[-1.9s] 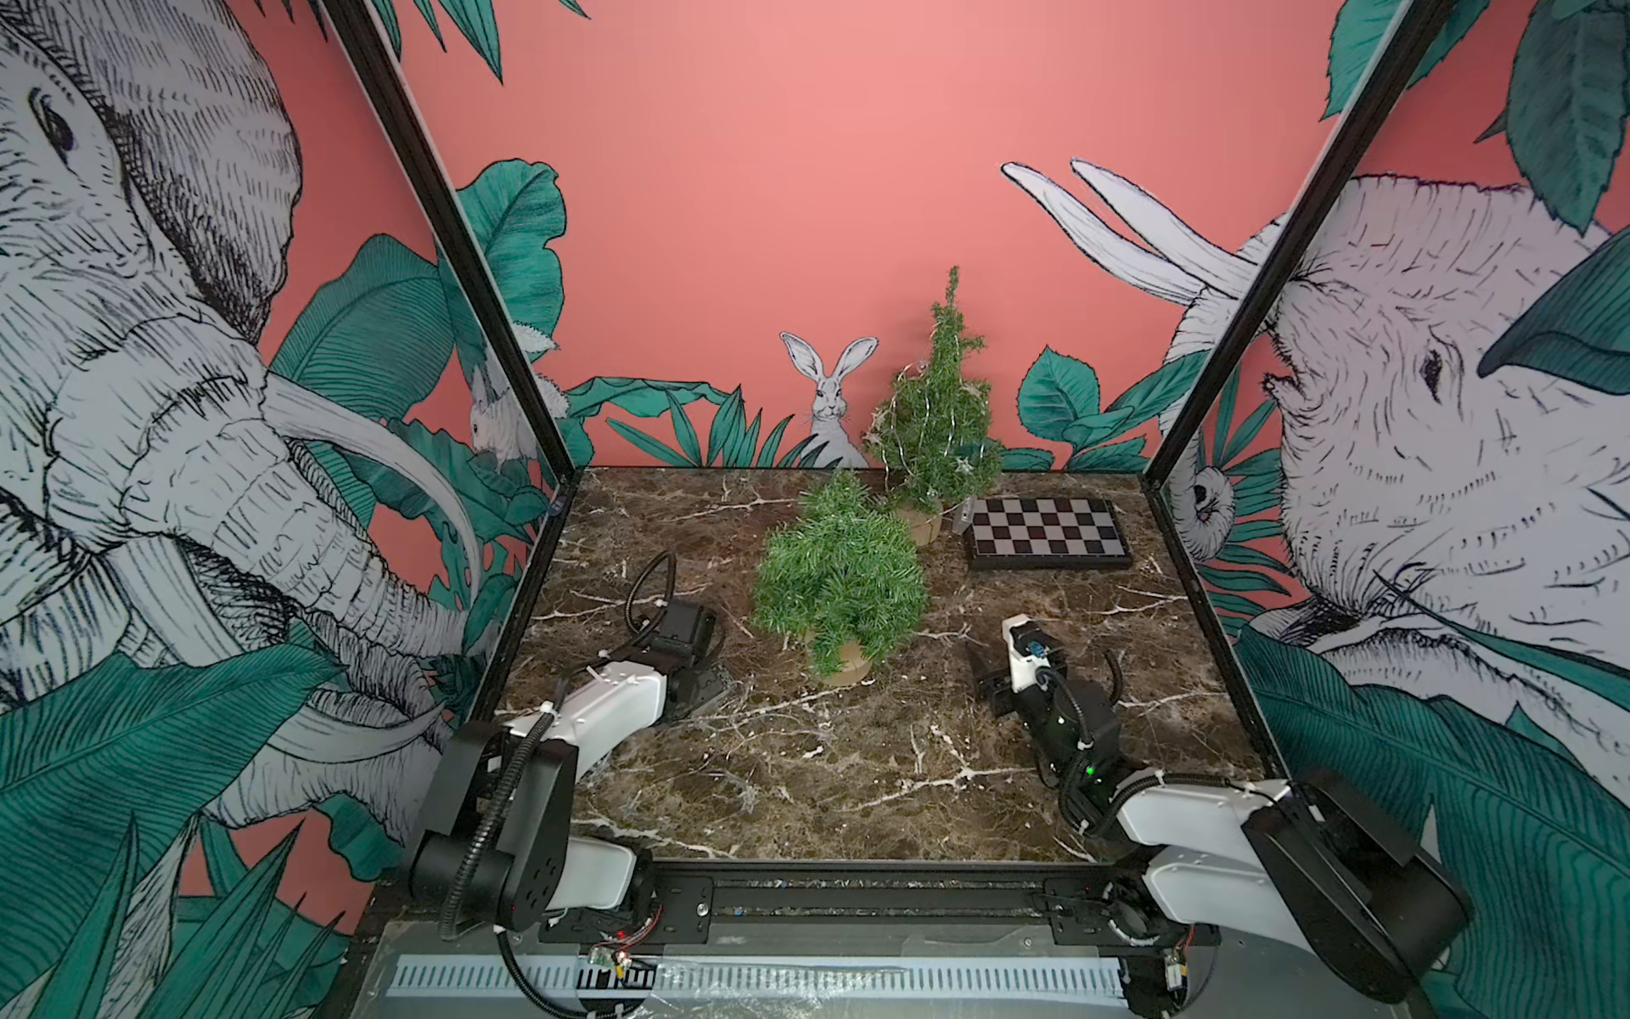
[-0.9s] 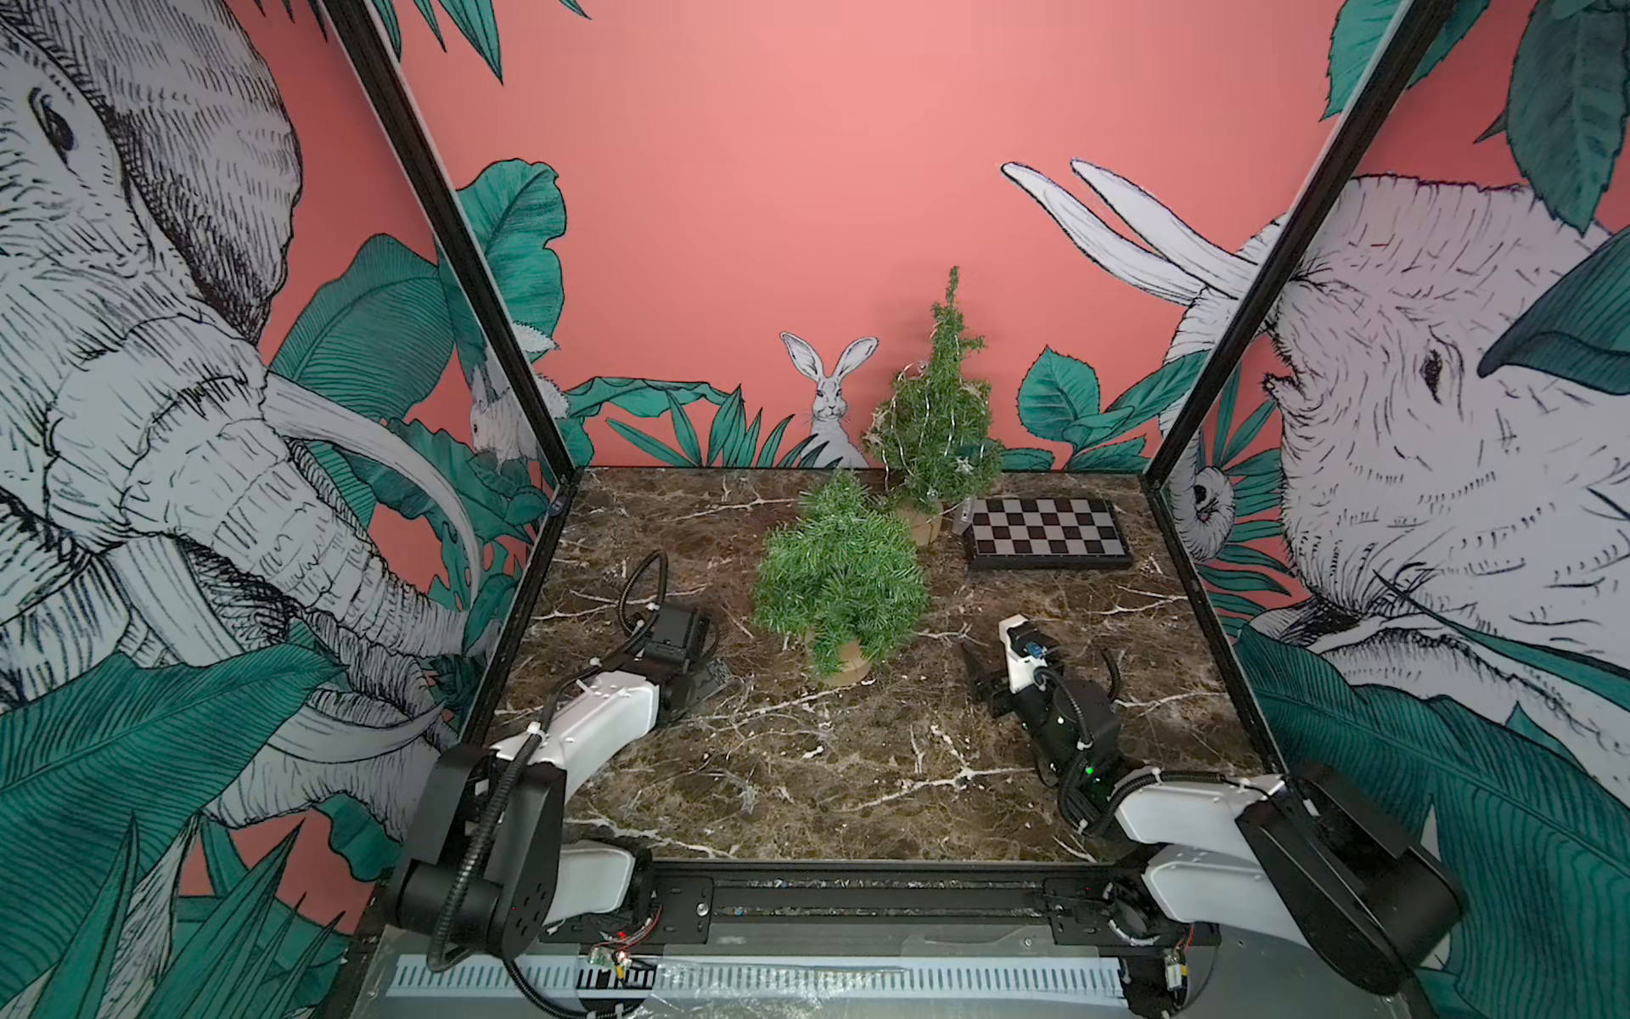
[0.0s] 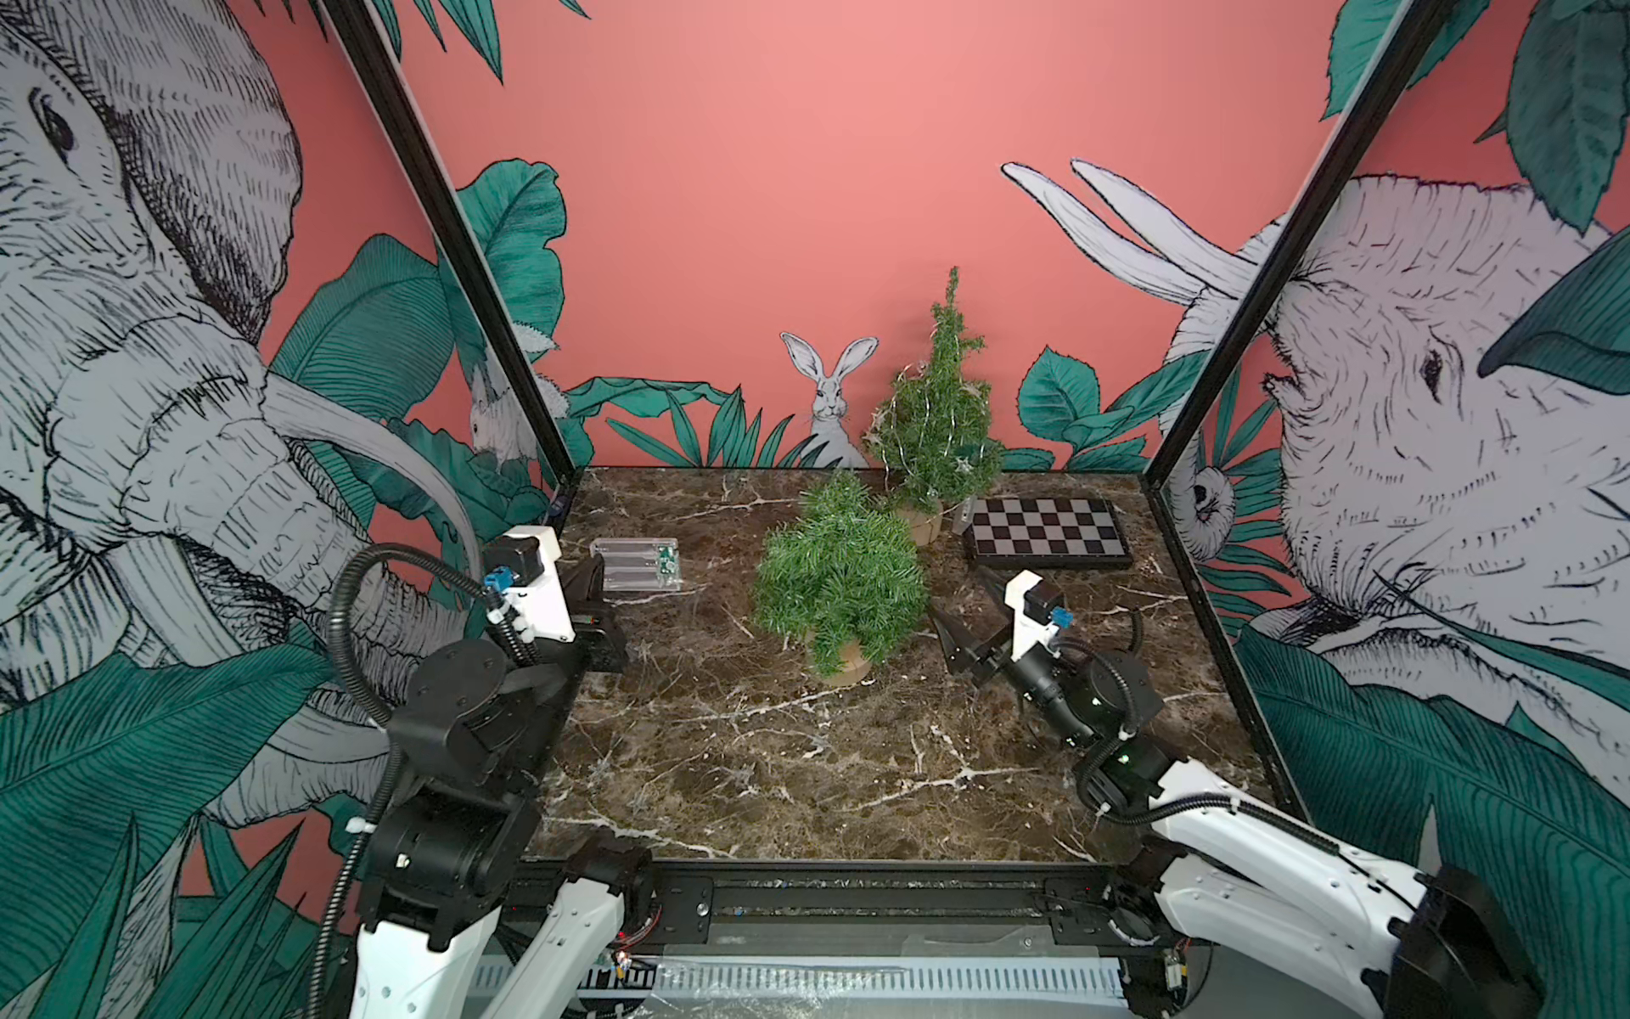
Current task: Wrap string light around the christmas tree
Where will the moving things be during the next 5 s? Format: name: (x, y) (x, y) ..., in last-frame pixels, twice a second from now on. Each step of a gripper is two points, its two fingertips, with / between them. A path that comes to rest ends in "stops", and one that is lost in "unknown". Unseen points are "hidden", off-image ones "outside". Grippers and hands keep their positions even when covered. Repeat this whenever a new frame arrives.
string light with clear battery box: (683, 637) (649, 599) (627, 573) (611, 581) (612, 602) (623, 601) (651, 591) (667, 590) (713, 581) (745, 539) (764, 493)
left gripper: (593, 560)/(601, 560) (512, 476)/(522, 481) (461, 436)/(474, 441) (427, 447)/(442, 455) (418, 476)/(433, 483) (447, 481)/(462, 487) (466, 475)/(479, 481) (386, 493)/(401, 500) (373, 492)/(388, 497) (468, 452)/(480, 460) (501, 423)/(513, 431)
right gripper: (930, 606)/(981, 571) (818, 708)/(861, 688) (782, 759)/(815, 741) (766, 753)/(794, 737) (768, 727)/(786, 718) (809, 709)/(817, 705) (884, 648)/(892, 646) (980, 567)/(988, 565) (1073, 455)/(1083, 453) (1075, 422)/(1085, 419) (1060, 408)/(1071, 406)

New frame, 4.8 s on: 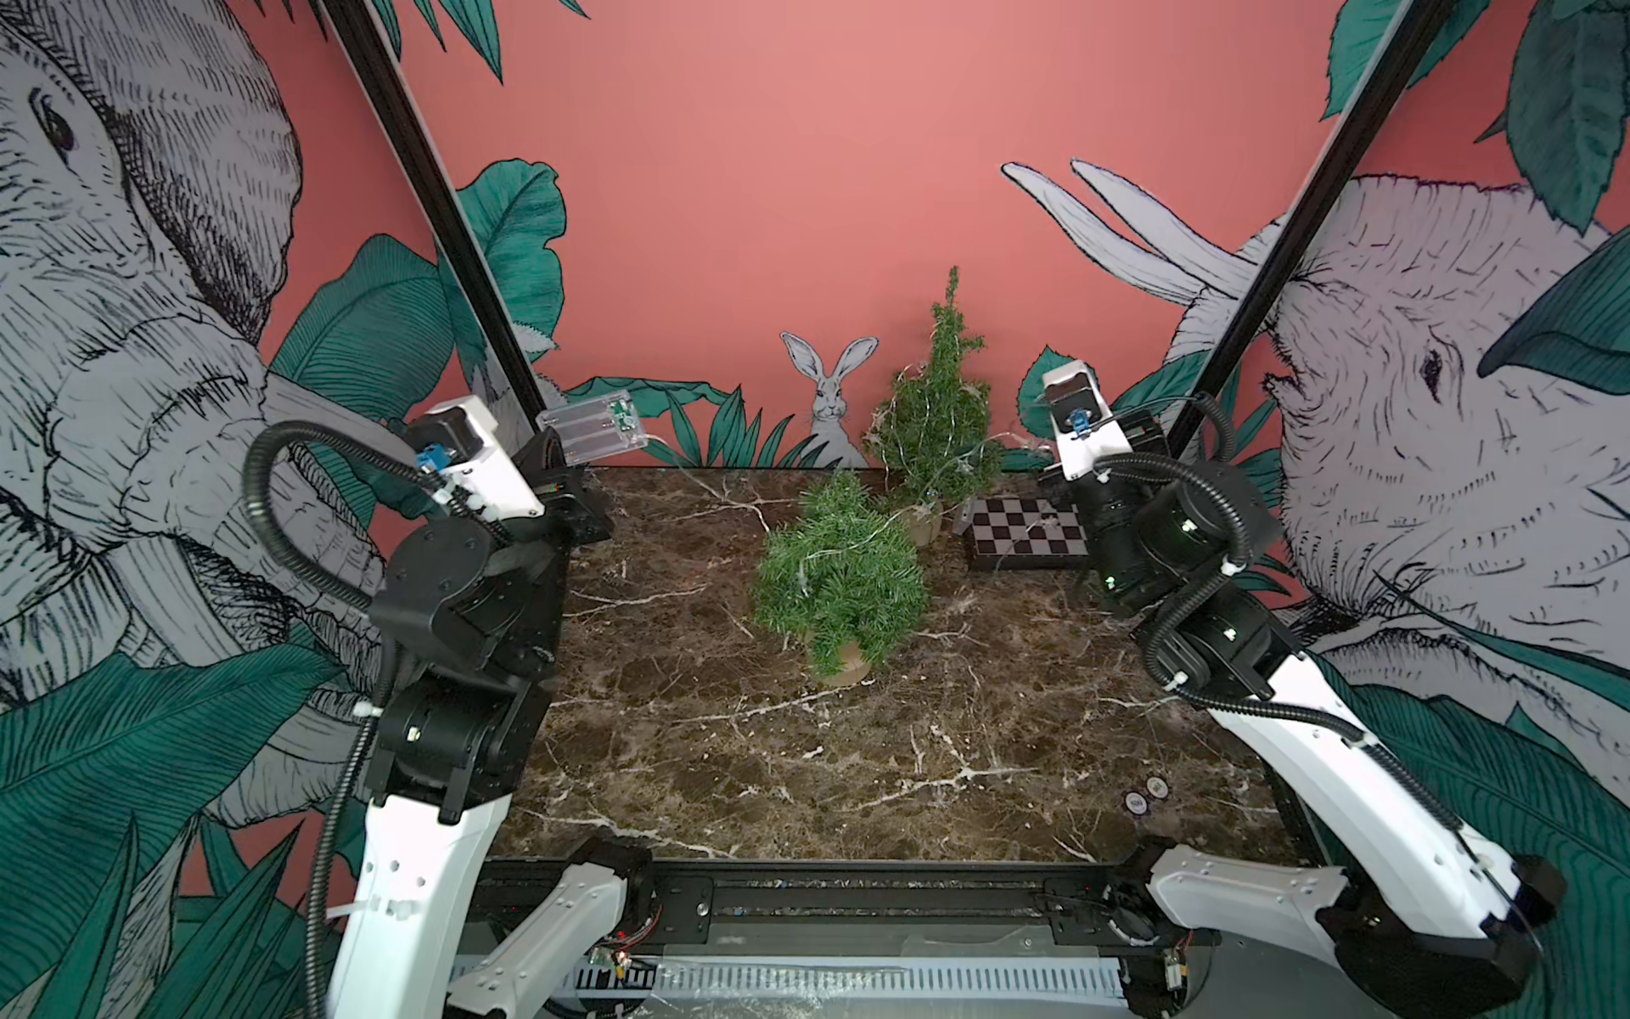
string light with clear battery box: (774, 499) (749, 482) (765, 450) (769, 403) (781, 401) (790, 404) (790, 396) (791, 428) (785, 465) (791, 489) (802, 530)
left gripper: (548, 428)/(558, 436) (431, 415)/(445, 423) (466, 359)/(478, 368) (481, 287)/(493, 297) (553, 288)/(562, 297) (576, 282)/(585, 291) (569, 271)/(578, 281) (597, 336)/(605, 346) (579, 394)/(587, 404) (589, 436)/(597, 446) (638, 525)/(644, 535)
right gripper: (1052, 443)/(1062, 441) (1073, 356)/(1083, 354) (1058, 295)/(1069, 293) (1049, 245)/(1059, 242) (1010, 245)/(1020, 243) (996, 239)/(1006, 236) (992, 239)/(1002, 237) (973, 315)/(982, 312) (997, 380)/(1004, 378) (1012, 420)/(1018, 416) (989, 481)/(995, 476)

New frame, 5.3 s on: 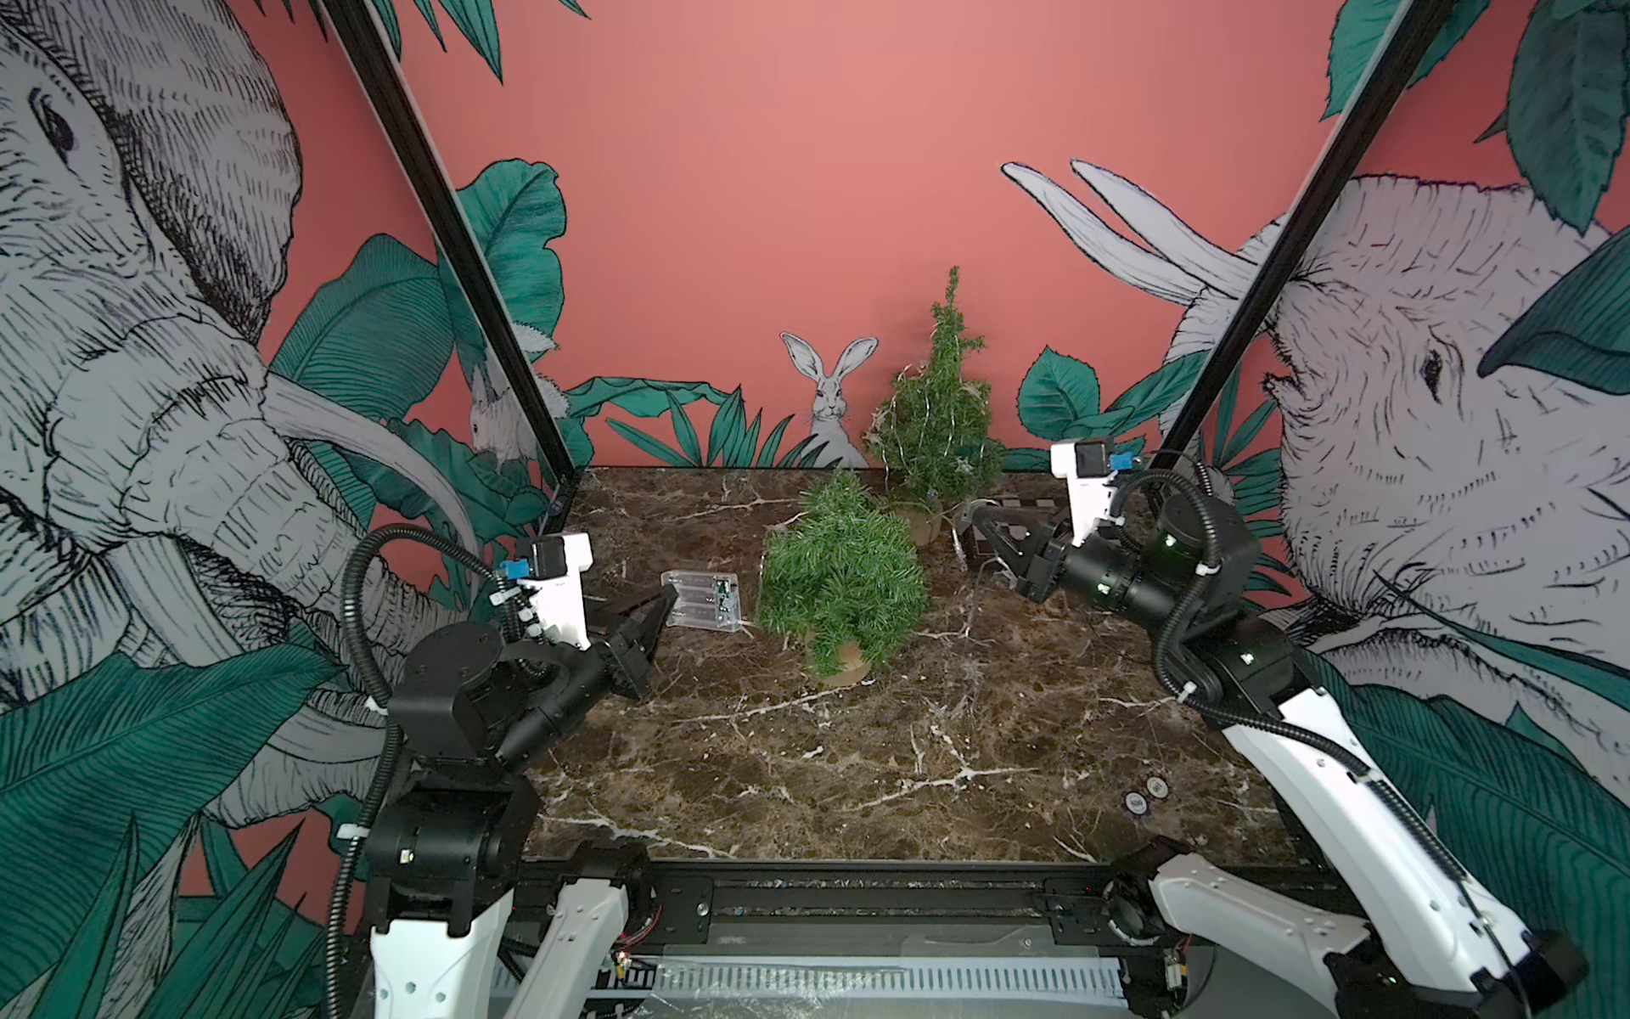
string light with clear battery box: (810, 558) (819, 565) (850, 584) (863, 599) (833, 611) (823, 622) (854, 631) stops
left gripper: (670, 586)/(675, 596) (715, 583)/(720, 593) (811, 598)/(816, 608) (835, 632)/(839, 642) (772, 660)/(779, 670) (755, 689)/(763, 700) (823, 703)/(831, 713) (833, 693)/(844, 703) (820, 691)/(836, 703) (810, 692)/(842, 695) (885, 675)/(919, 695)
right gripper: (970, 517)/(975, 512) (949, 527)/(954, 522) (937, 538)/(942, 532) (943, 549)/(948, 543) (935, 553)/(940, 548) (924, 553)/(929, 548) (923, 554)/(928, 549) (934, 559)/(939, 553) (931, 562)/(936, 557) (922, 557)/(927, 552) (917, 554)/(922, 549)

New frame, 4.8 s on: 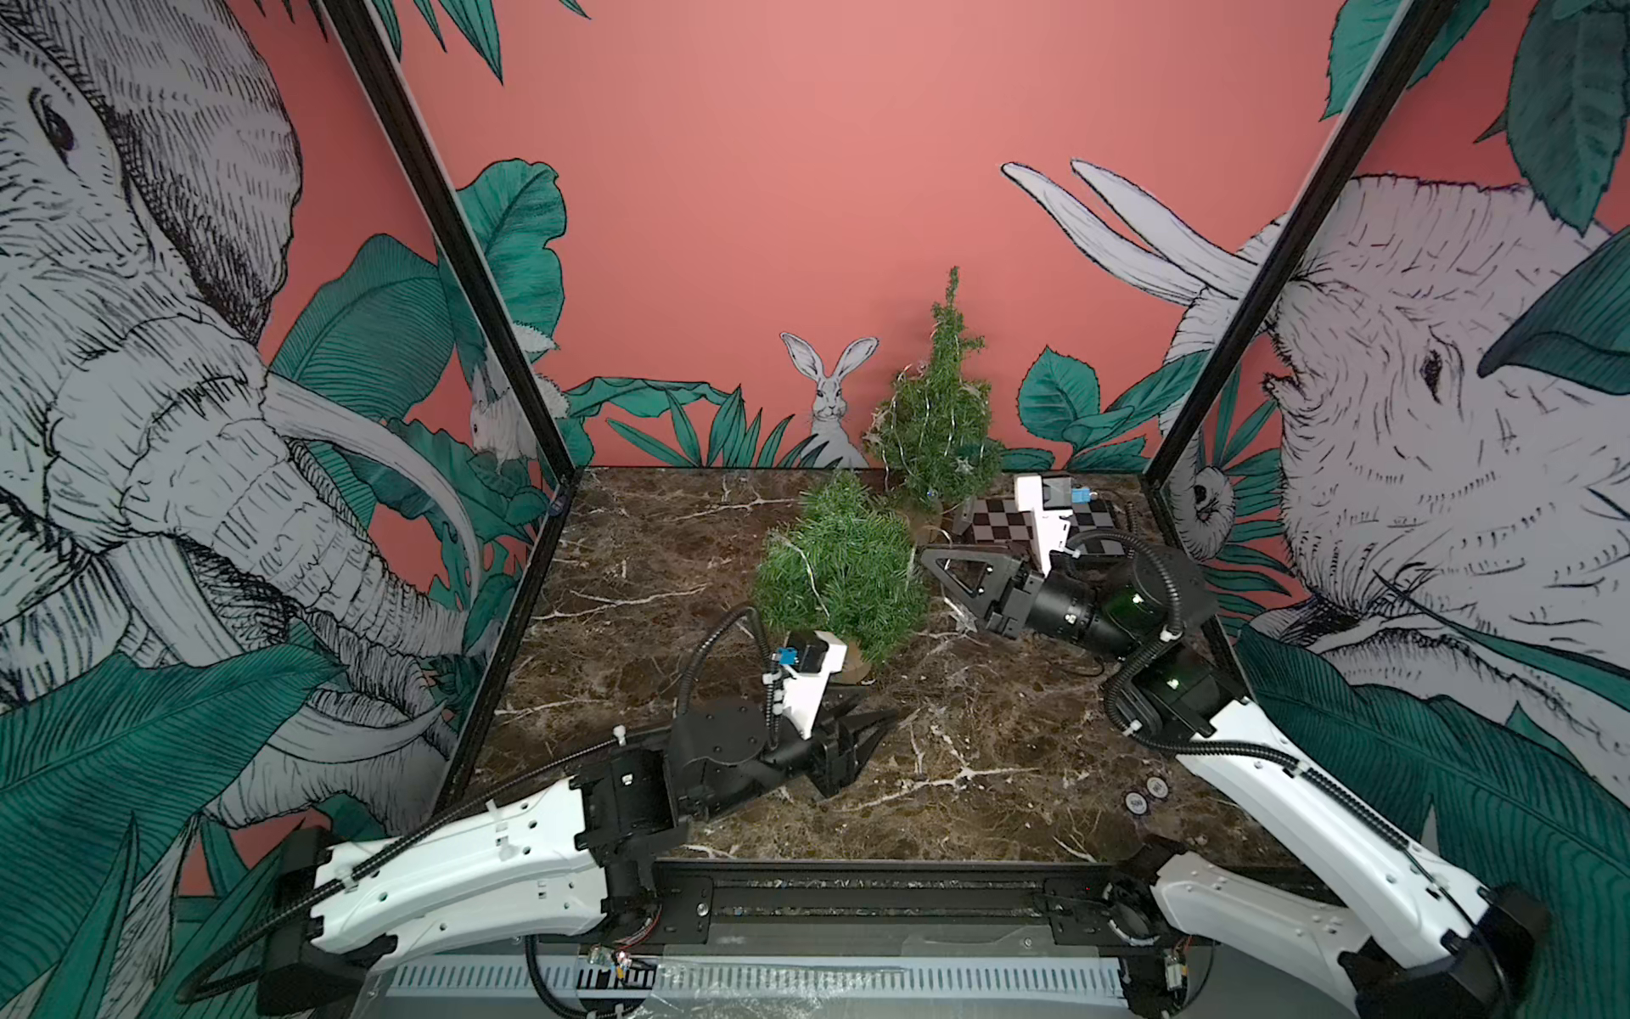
left gripper: (871, 683)/(902, 716) (907, 662)/(945, 665) (945, 632)/(970, 634) (903, 636)/(919, 639) (861, 639)/(868, 645) (825, 642)/(833, 647) (830, 645)/(835, 650) (838, 637)/(843, 642) (838, 632)/(843, 637) (833, 616)/(838, 621) (825, 604)/(830, 609)
right gripper: (914, 555)/(919, 550) (922, 553)/(927, 548) (927, 548)/(932, 543) (910, 562)/(917, 553) (894, 576)/(902, 563) (925, 602)/(959, 575) (937, 716)/(975, 683) (917, 764)/(950, 736) (895, 755)/(926, 729) (874, 774)/(905, 748) (854, 799)/(884, 771)

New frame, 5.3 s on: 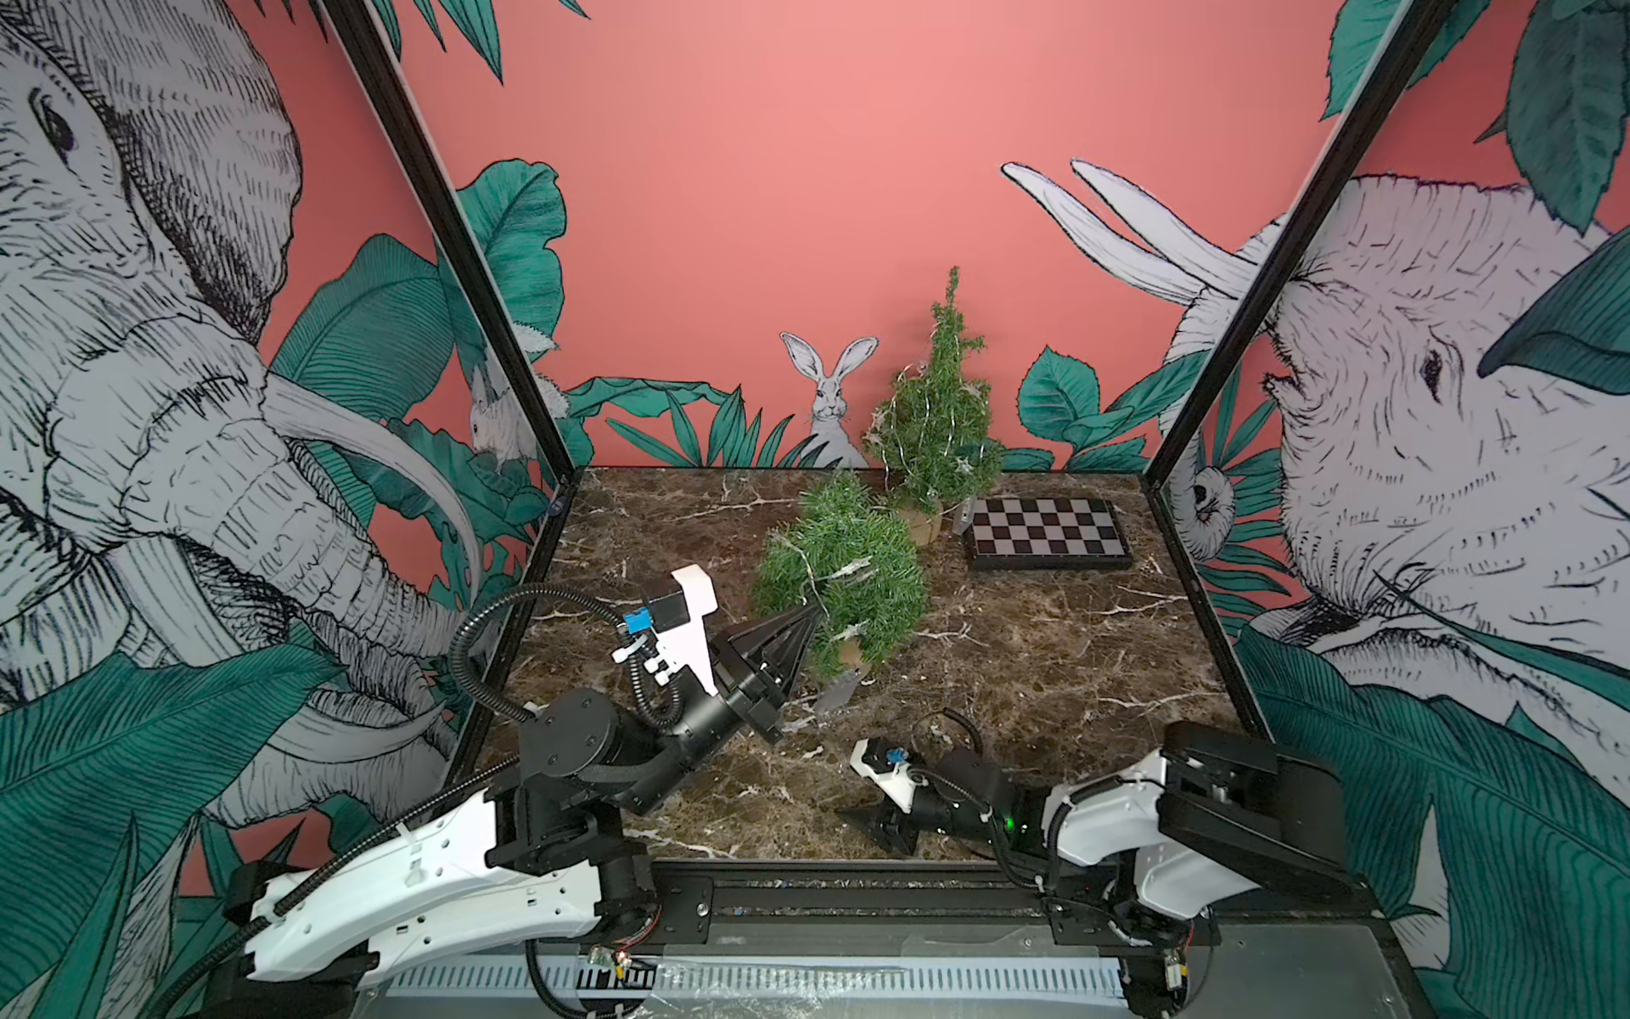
string light with clear battery box: (833, 632) (831, 629) (835, 629) (836, 616) (830, 601) (824, 587) (821, 578) (826, 586) stops
left gripper: (820, 599)/(825, 604) (790, 604)/(799, 606) (720, 597)/(745, 595) (684, 579)/(732, 584) (683, 570)/(740, 579) (668, 570)/(732, 576) (655, 584)/(725, 578) (741, 577)/(796, 575) (728, 533)/(776, 531) (719, 499)/(762, 495) (715, 479)/(758, 473)
right gripper: (843, 815)/(871, 785) (842, 761)/(852, 754) (891, 697)/(898, 692) (868, 601)/(876, 595) (812, 497)/(820, 491) (761, 402)/(770, 394) (722, 332)/(732, 325) (747, 289)/(757, 282) (815, 245)/(825, 238) (872, 244)/(881, 237) (911, 306)/(919, 301)

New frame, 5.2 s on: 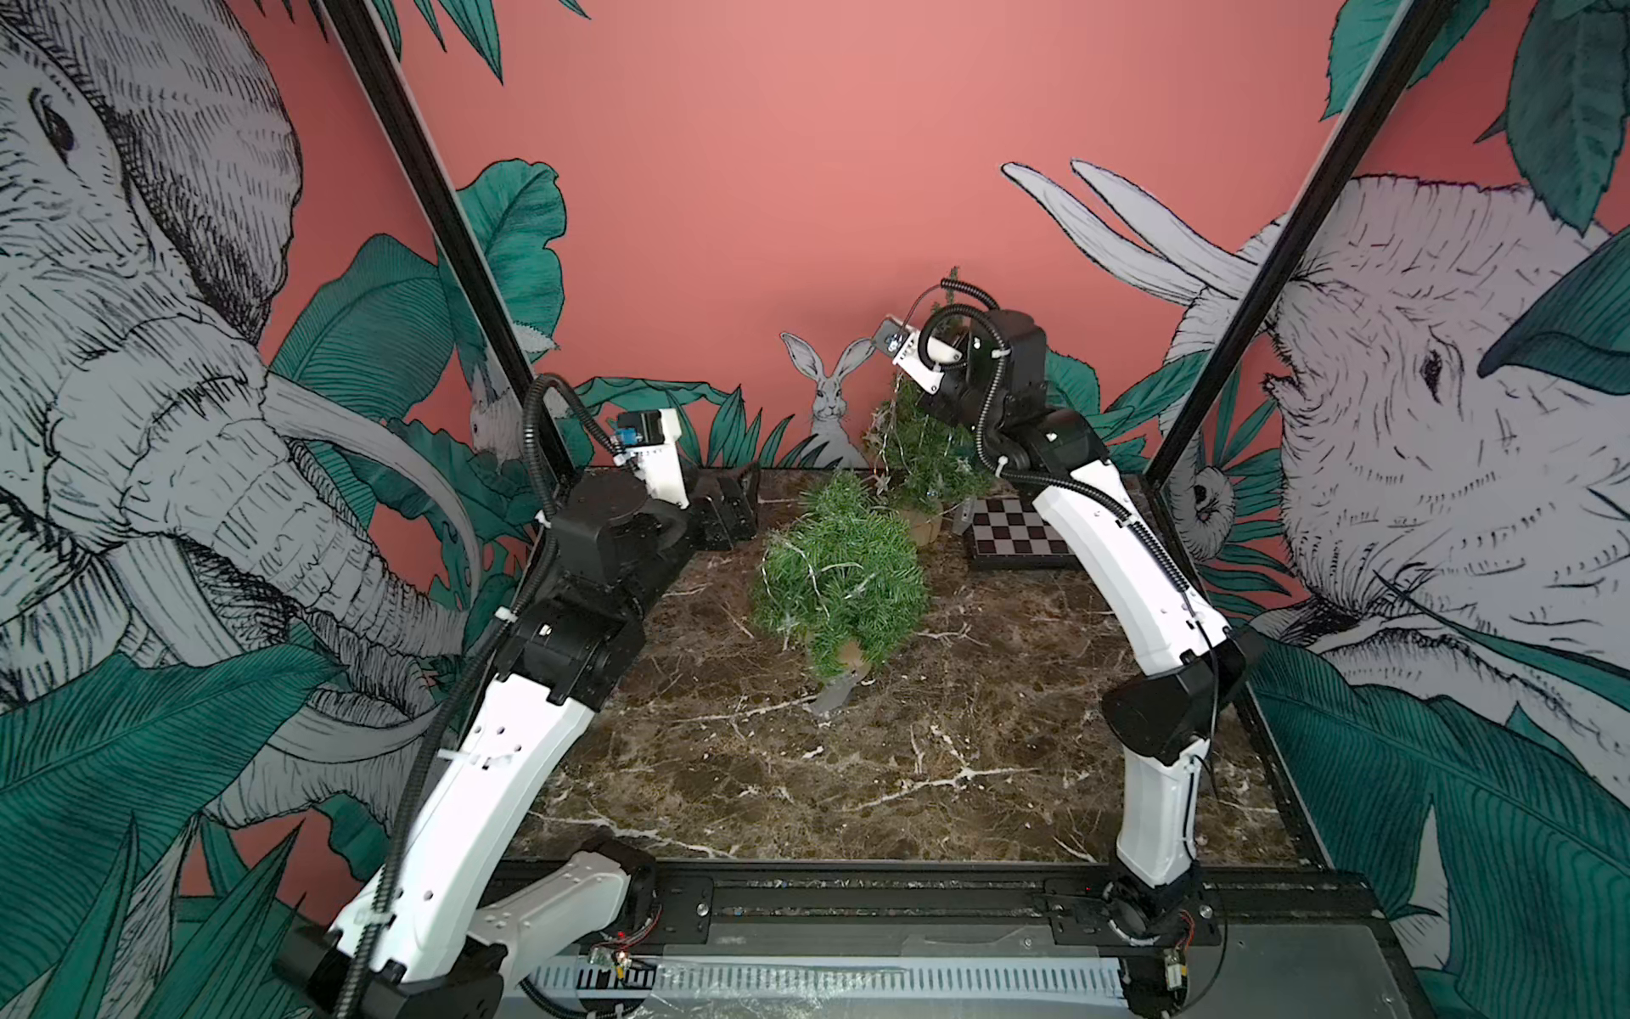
left gripper: (713, 471)/(756, 464) (748, 563)/(789, 570) (782, 655)/(821, 676) (817, 681)/(849, 719) (850, 692)/(884, 737) (873, 690)/(916, 724) (887, 673)/(924, 699) (896, 660)/(916, 673) (842, 665)/(852, 669) (755, 663)/(771, 664) (708, 650)/(731, 647)
right gripper: (927, 331)/(935, 326) (943, 420)/(950, 414) (958, 508)/(966, 503) (926, 560)/(932, 555) (894, 586)/(900, 581) (881, 581)/(886, 576) (878, 574)/(884, 568) (884, 568)/(889, 563) (867, 587)/(874, 580) (854, 615)/(867, 598) (863, 629)/(884, 601)

